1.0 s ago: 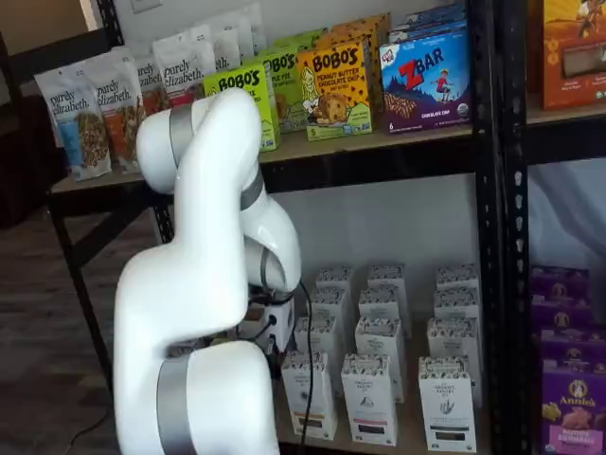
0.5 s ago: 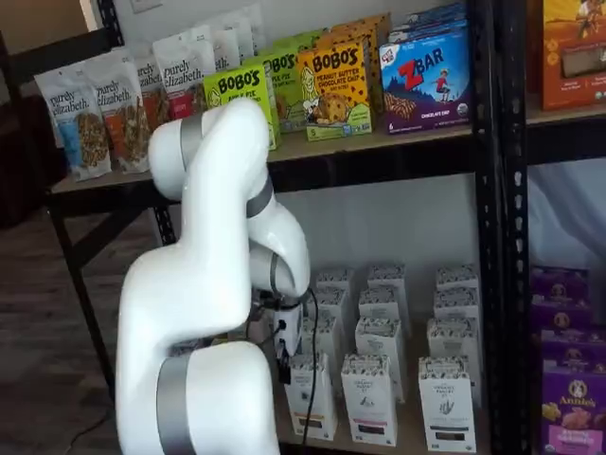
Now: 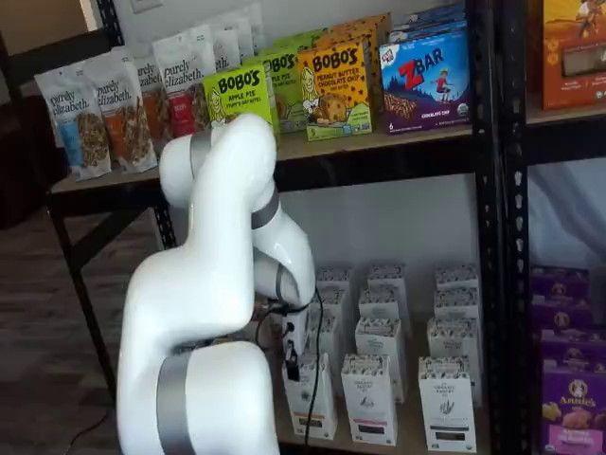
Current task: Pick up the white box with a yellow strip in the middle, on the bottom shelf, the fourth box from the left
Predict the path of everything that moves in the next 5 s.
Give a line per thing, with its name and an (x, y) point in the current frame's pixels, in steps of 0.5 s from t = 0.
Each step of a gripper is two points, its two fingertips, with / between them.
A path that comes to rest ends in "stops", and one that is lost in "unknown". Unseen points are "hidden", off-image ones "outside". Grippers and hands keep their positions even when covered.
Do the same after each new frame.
white box with yellow strip: (310, 395) (310, 395) (310, 395) (310, 395) (310, 395) (310, 395) (310, 395) (309, 395) (308, 397) (303, 403) (298, 409)
gripper: (294, 370)/(303, 341) (299, 368)/(307, 340) (302, 371)/(310, 345) (302, 376)/(310, 350) (306, 377)/(313, 350) (308, 375)/(314, 353) (308, 376)/(314, 355) (307, 376)/(313, 357) (307, 376)/(311, 361) (303, 380)/(307, 365) (296, 388)/(301, 372)

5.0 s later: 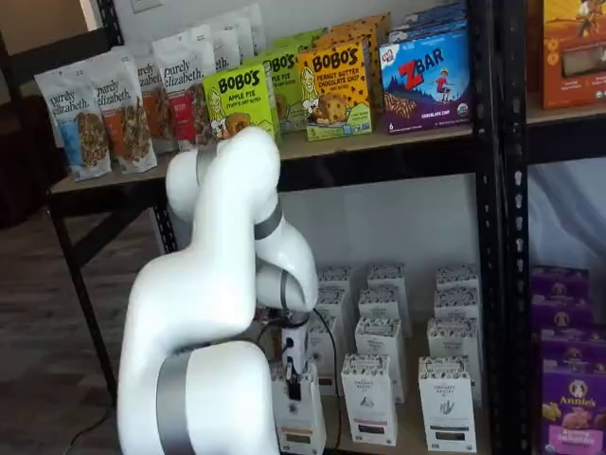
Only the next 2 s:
white box with yellow strip: (298, 409) (294, 416) (293, 421) (287, 420) (278, 411)
gripper: (296, 388)/(301, 372) (290, 395)/(296, 378) (287, 398)/(293, 380) (279, 399)/(286, 379) (268, 388)/(276, 368)

